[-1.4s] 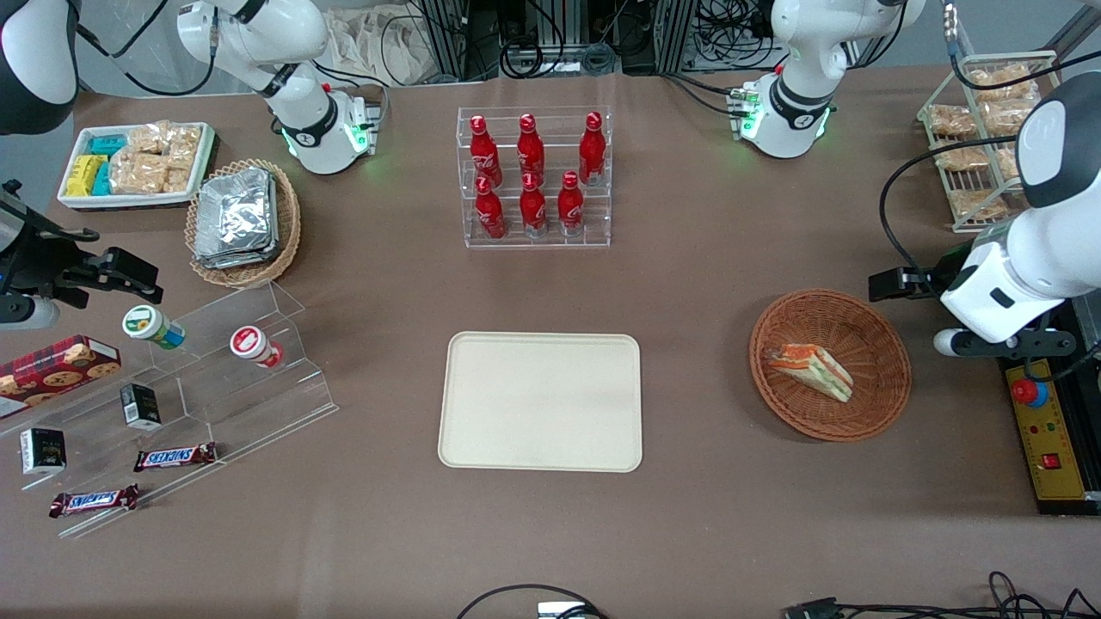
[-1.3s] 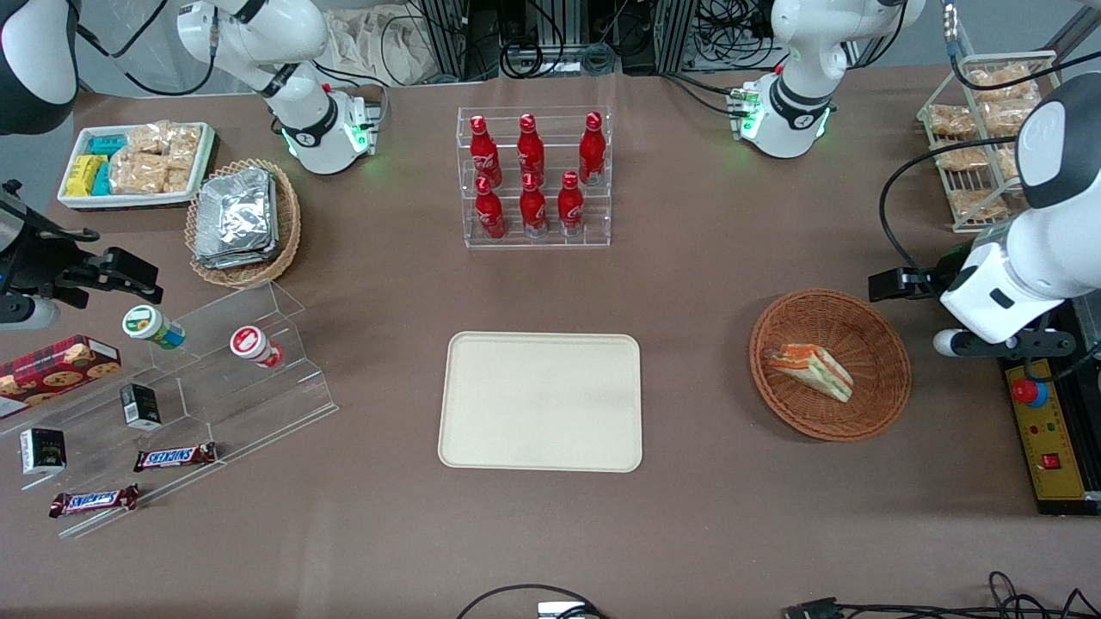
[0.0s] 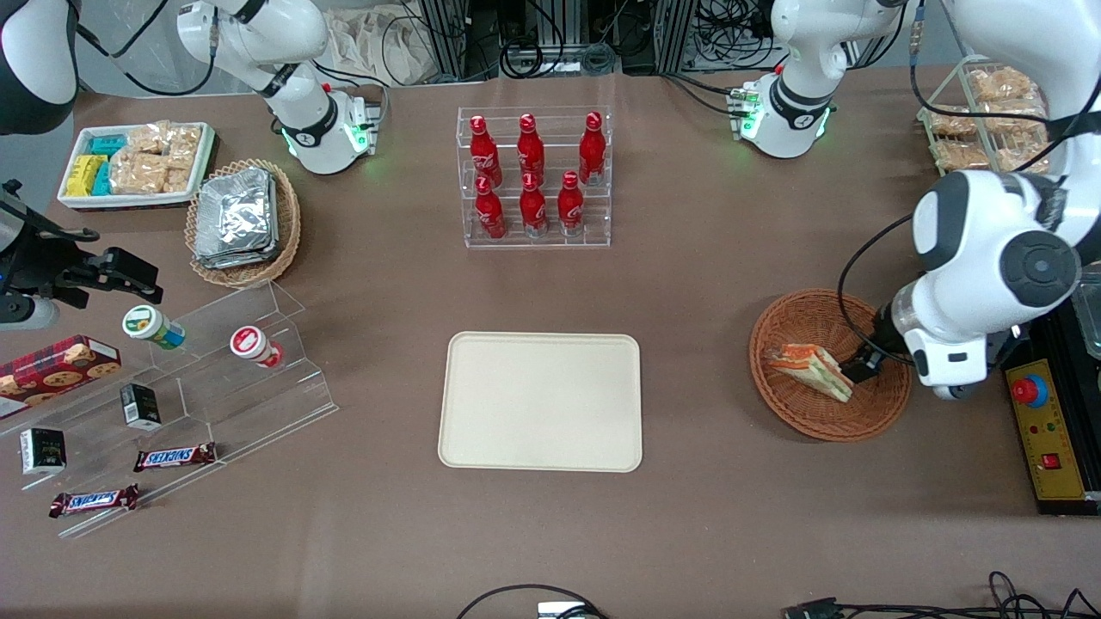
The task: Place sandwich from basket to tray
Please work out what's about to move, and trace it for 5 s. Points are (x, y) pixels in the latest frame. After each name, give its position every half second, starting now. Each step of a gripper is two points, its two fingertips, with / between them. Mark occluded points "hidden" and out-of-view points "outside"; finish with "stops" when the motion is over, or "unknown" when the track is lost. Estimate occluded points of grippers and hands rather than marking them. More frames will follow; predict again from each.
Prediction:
wrapped triangular sandwich: (814, 370) (814, 370) (814, 370) (814, 370) (812, 373) (748, 376) (646, 386) (614, 397) (601, 401) stops
gripper: (847, 367)/(877, 325) (824, 373)/(847, 331) (806, 387)/(825, 346) (803, 383)/(818, 350) (818, 377)/(826, 363) (754, 369)/(761, 363) (625, 361)/(634, 360) (597, 377)/(605, 377) (586, 388)/(623, 385) (643, 350)/(695, 343) (695, 283)/(749, 271)

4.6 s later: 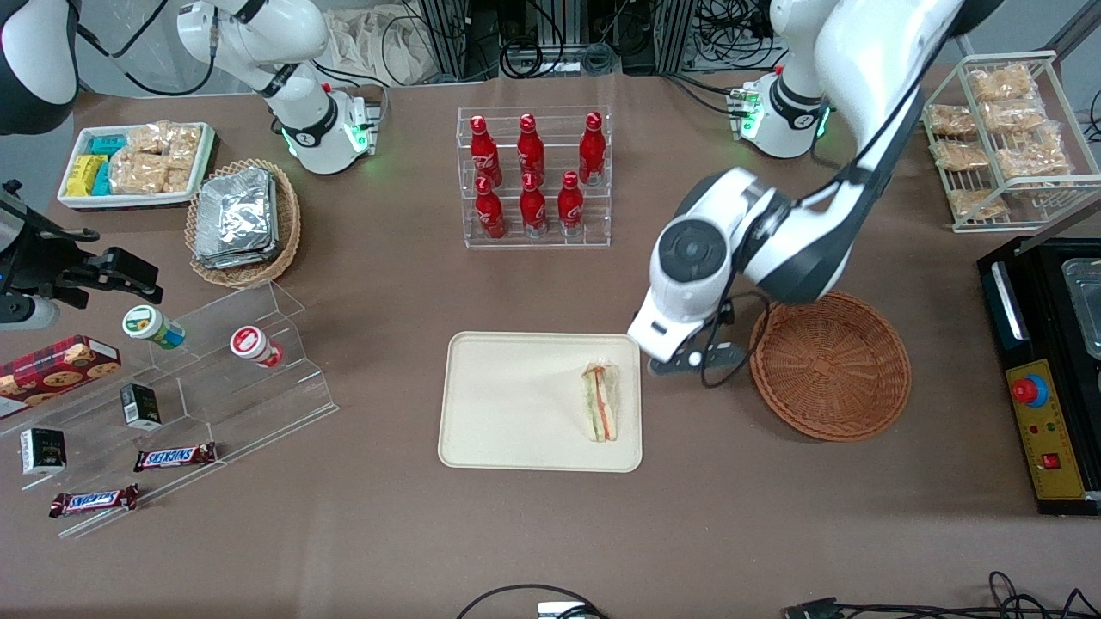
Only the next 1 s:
gripper: (657, 334)/(710, 326) (717, 280)/(774, 269) (818, 294)/(879, 282)

